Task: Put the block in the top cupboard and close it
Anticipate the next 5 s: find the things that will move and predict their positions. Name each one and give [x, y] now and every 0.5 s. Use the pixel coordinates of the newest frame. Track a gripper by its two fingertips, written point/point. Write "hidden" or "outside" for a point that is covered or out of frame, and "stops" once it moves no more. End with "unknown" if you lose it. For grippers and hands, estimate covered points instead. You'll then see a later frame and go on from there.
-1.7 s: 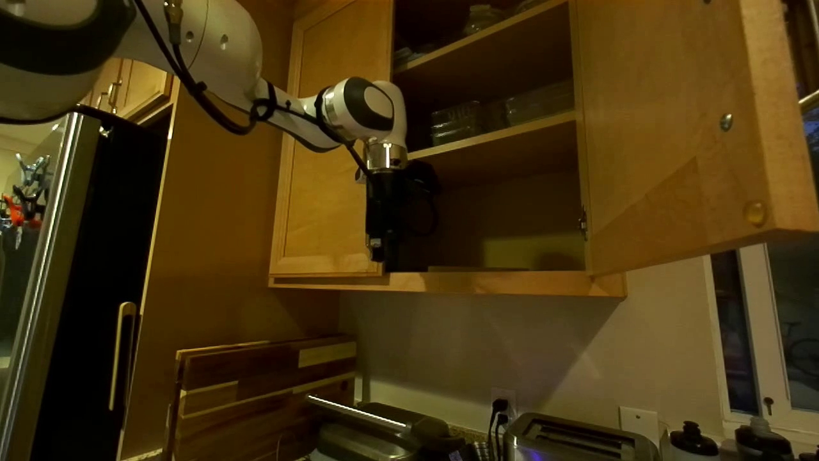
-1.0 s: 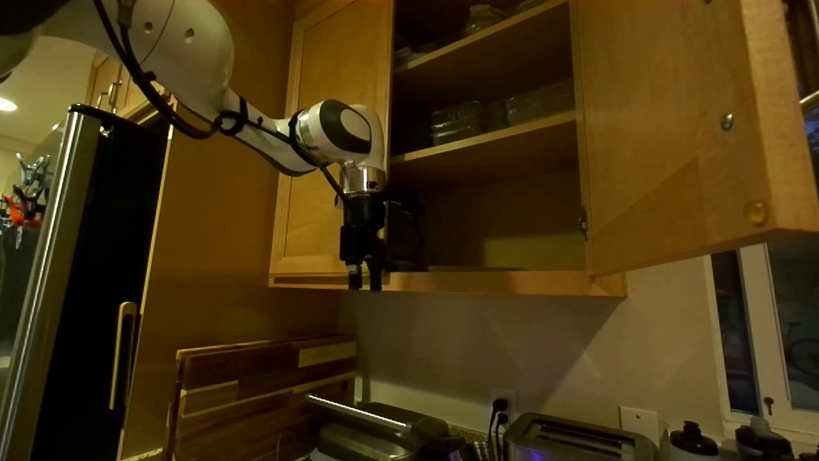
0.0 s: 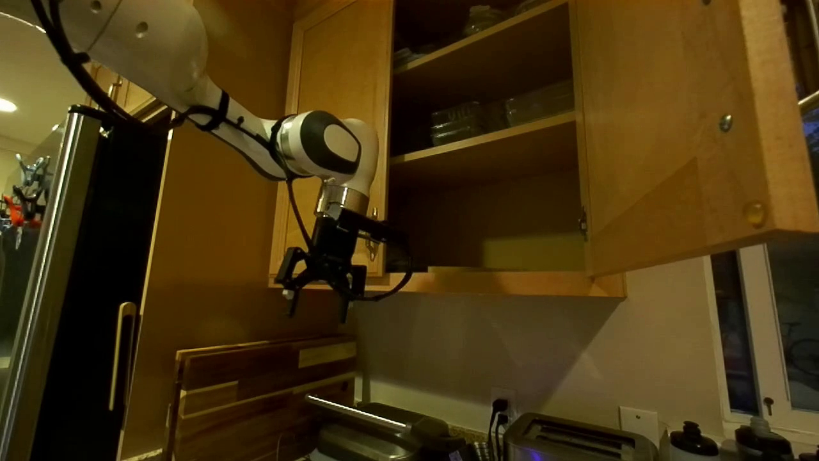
gripper: [340, 321]/[295, 316] [302, 358]/[242, 352] [291, 376]/[228, 372] [292, 375]/[230, 371] [311, 348]/[261, 339] [370, 332]/[320, 331] [424, 342]/[367, 341] [430, 342]/[371, 342] [530, 341]/[451, 348] [652, 285]/[528, 321] [751, 172]/[597, 268]

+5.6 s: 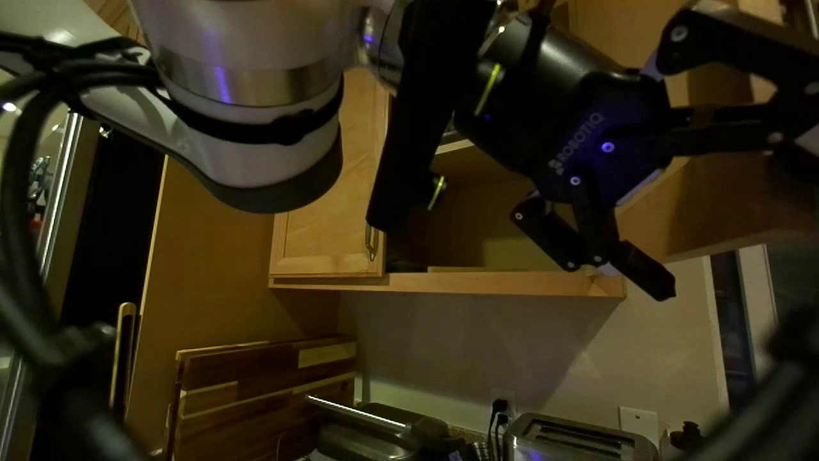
wooden cupboard door: [688, 125] [672, 125] [610, 125] [543, 127] [509, 130] [475, 133] stops
gripper: outside/[671, 285] outside/[671, 288] [705, 202]/[577, 292] [508, 221]/[437, 297] [379, 225]/[331, 280] [358, 256]/[305, 296] [360, 317]/[291, 342] [374, 332]/[300, 354] [374, 334]/[300, 356] [380, 323]/[314, 344] [371, 287]/[318, 311]

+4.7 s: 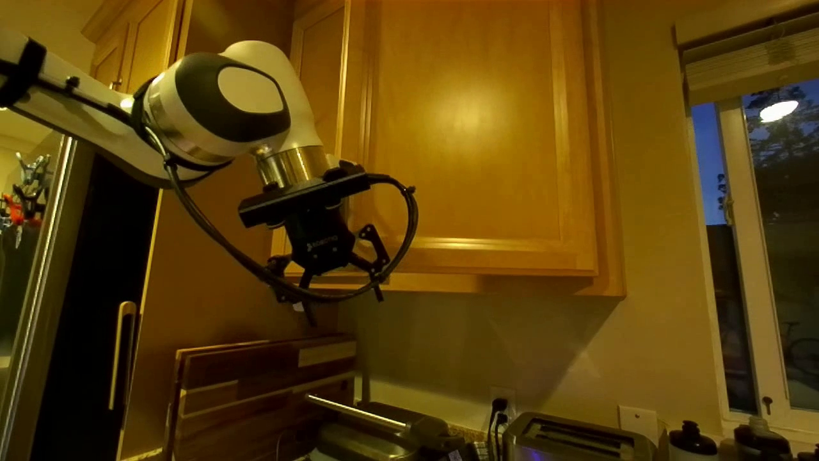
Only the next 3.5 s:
wooden cupboard door: [466, 134] [471, 136] [473, 136] [474, 136] [476, 136] [478, 136] [486, 137] [490, 137]
gripper: [378, 301]/[319, 325] [367, 284]/[317, 308] [359, 293]/[306, 312] [377, 280]/[330, 297] [379, 279]/[332, 297] [394, 236]/[356, 257] [400, 238]/[378, 251] [392, 251]/[387, 254]

